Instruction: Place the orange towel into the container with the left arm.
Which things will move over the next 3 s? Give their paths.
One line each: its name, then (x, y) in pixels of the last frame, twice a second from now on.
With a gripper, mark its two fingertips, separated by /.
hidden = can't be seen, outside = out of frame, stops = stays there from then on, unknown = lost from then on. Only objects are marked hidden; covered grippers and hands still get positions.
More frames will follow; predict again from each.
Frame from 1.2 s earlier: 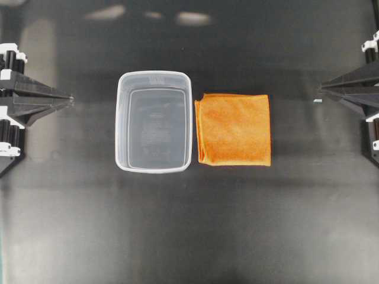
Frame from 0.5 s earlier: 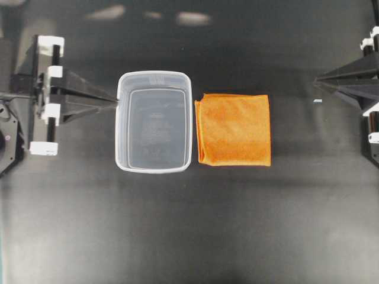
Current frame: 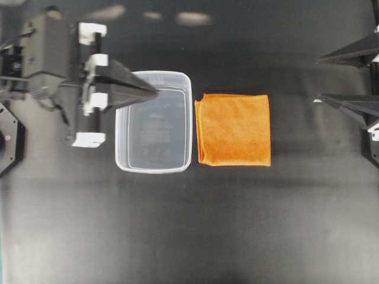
orange towel: (233, 130) (233, 130) (233, 130) (233, 130) (234, 131) (231, 132) (213, 117)
robot's left gripper: (153, 89)/(153, 94) (203, 71)/(206, 118) (241, 97)/(238, 137) (239, 110)/(235, 146) (236, 117)/(236, 150) (241, 134)/(240, 140) (200, 104)/(199, 112)
robot's right gripper: (325, 103)/(322, 56) (340, 99)/(336, 52) (342, 98)/(338, 51) (343, 98)/(339, 52) (344, 98)/(340, 51) (346, 97)/(343, 50) (355, 95)/(351, 47)

